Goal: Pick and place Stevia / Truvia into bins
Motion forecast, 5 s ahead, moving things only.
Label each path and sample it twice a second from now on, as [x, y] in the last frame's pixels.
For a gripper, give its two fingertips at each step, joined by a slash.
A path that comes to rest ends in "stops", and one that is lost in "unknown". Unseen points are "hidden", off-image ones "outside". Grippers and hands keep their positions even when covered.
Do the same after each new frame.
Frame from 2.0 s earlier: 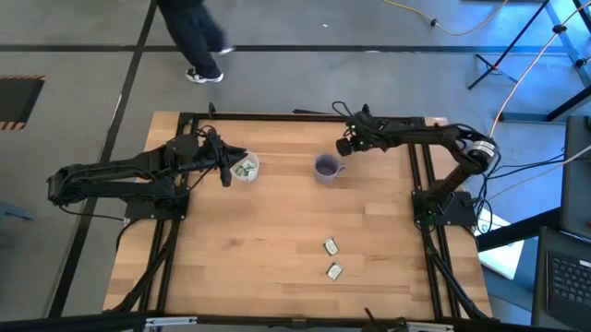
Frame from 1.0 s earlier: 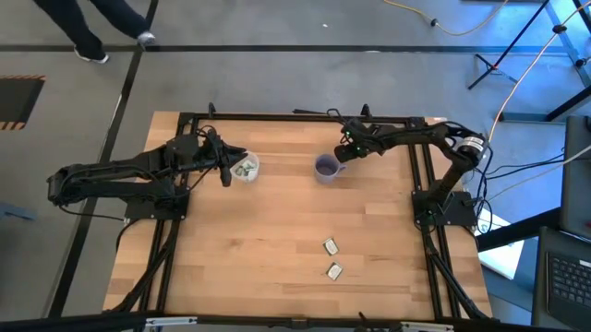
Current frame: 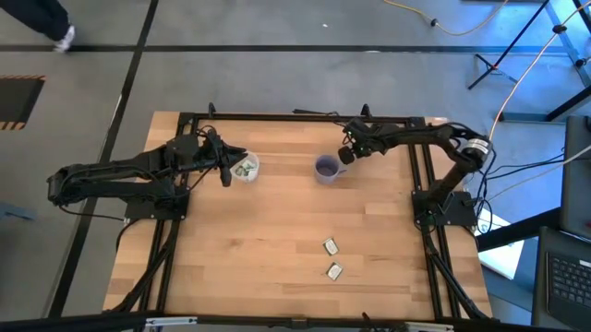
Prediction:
green and white sweetener packet: hidden hidden [316, 148] [301, 161] [295, 168] [293, 170] [285, 170] [277, 171] hidden hidden hidden
robot's left gripper: [246, 151]/[247, 154] [248, 152]/[250, 156] [273, 156]/[274, 161] [285, 167]/[286, 173] [289, 167]/[291, 173] [290, 165]/[292, 170] [291, 168]/[291, 168] [283, 167]/[283, 167] [250, 161]/[250, 161] stops
robot's right gripper: [357, 151]/[357, 151] [352, 136]/[352, 136] [314, 153]/[314, 153] [305, 161]/[305, 161] [298, 168]/[298, 168] [298, 172]/[298, 172] [294, 176]/[295, 176] [302, 178]/[306, 172] stops

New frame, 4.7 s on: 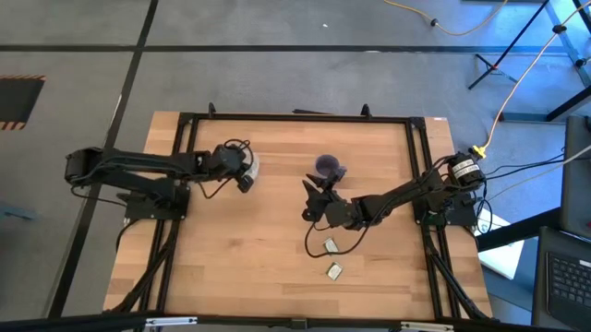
green and white sweetener packet: [331, 246] [331, 246] [331, 246] [331, 246] [331, 246] hidden [313, 213] [308, 202] [299, 183] stops
robot's left gripper: [249, 166]/[249, 166] [246, 159]/[249, 162] [248, 155]/[251, 160] [256, 161]/[259, 167] [259, 165]/[261, 171] [259, 165]/[261, 170] [261, 165]/[263, 170] [279, 178]/[281, 185] [290, 175]/[292, 183] [291, 174]/[292, 181] [298, 175]/[299, 182]
robot's right gripper: [303, 180]/[306, 175] [303, 181]/[306, 175] [307, 220]/[308, 213] [323, 246]/[323, 239] [326, 247]/[325, 240] [326, 244]/[326, 242] [320, 229]/[320, 229] [301, 185]/[301, 185] [298, 177]/[298, 177] stops

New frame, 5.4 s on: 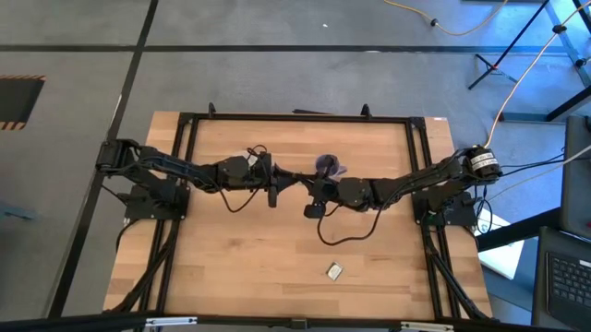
green and white sweetener packet: [296, 181] [296, 178] [275, 171] [260, 167] [251, 165] hidden hidden [249, 166] [249, 166] hidden hidden
robot's left gripper: [299, 176]/[299, 179] [299, 177]/[299, 177] [280, 171]/[280, 171] [255, 166]/[256, 167] [254, 165]/[254, 165] [251, 166]/[252, 167] [251, 167]/[251, 168] [249, 166]/[251, 168] [247, 154]/[250, 158] [262, 168]/[263, 173] [263, 169]/[264, 174]
robot's right gripper: [295, 175]/[295, 175] [298, 173]/[300, 169] [303, 192]/[308, 181] [305, 192]/[308, 182] [305, 193]/[309, 182] [305, 193]/[309, 182] [305, 193]/[309, 182] [306, 193]/[310, 183] [305, 197]/[309, 186] [324, 249]/[323, 238] [331, 262]/[331, 251]

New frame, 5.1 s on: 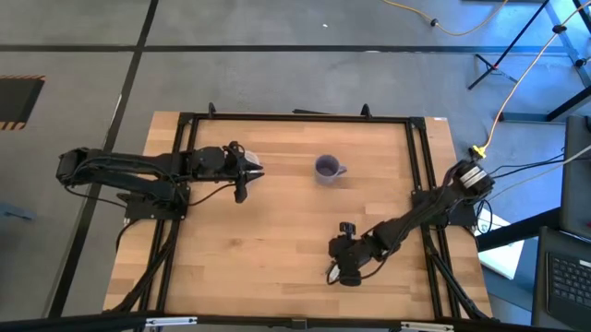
green and white sweetener packet: [334, 271] [334, 271] [333, 269] [333, 268] [331, 266] [331, 267] hidden hidden hidden hidden [292, 193]
robot's left gripper: [263, 169]/[264, 174] [263, 169]/[264, 173] [263, 168]/[264, 173] [263, 168]/[264, 173] [263, 168]/[264, 173] [263, 169]/[264, 174] [263, 169]/[264, 174] [263, 169]/[264, 174] [263, 169]/[264, 174] [273, 183]/[273, 190] [286, 190]/[286, 199]
robot's right gripper: [332, 264]/[332, 253] [335, 268]/[334, 261] [335, 265]/[335, 262] [335, 264]/[335, 261] [332, 260]/[332, 257] [330, 259]/[330, 256] [330, 262]/[330, 259] [331, 260]/[331, 259] [332, 246]/[332, 246] [310, 208]/[310, 208] [293, 186]/[293, 186]

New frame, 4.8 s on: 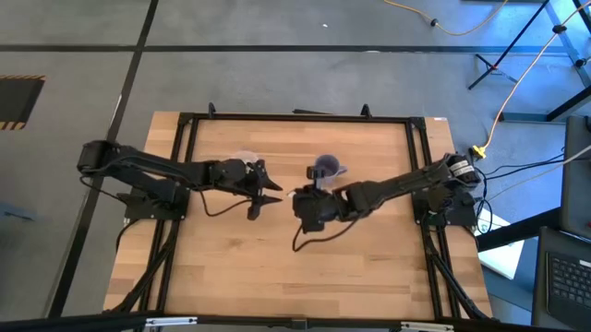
green and white sweetener packet: [294, 194] [290, 191] [287, 189] [281, 182] [266, 167] [253, 155] [248, 155] [252, 165] stops
robot's left gripper: [282, 190]/[282, 200] [289, 188]/[289, 196] [290, 191]/[290, 191] [283, 183]/[283, 184] [263, 161]/[263, 161] [239, 145]/[239, 146] [252, 159]/[253, 159] [254, 168]/[254, 168] stops
robot's right gripper: [297, 190]/[297, 190] [290, 185]/[290, 185] [289, 187]/[289, 186] [300, 185]/[301, 176] [323, 186]/[325, 177] [336, 186]/[338, 177] stops

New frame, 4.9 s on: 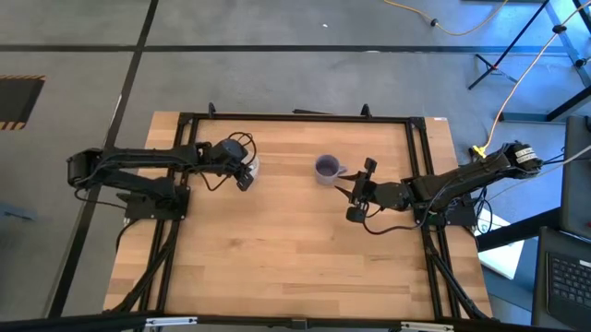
robot's left gripper: [250, 170]/[251, 170] [250, 171]/[251, 172] [247, 164]/[249, 166] [239, 141]/[241, 144] [228, 140]/[230, 143] [220, 145]/[222, 148] [224, 149]/[225, 152] [227, 150]/[228, 153] stops
robot's right gripper: [335, 186]/[338, 178] [335, 186]/[338, 178] [335, 186]/[338, 178] [344, 180]/[346, 172] [356, 179]/[358, 171] [366, 179]/[367, 172] [371, 179]/[372, 172] stops

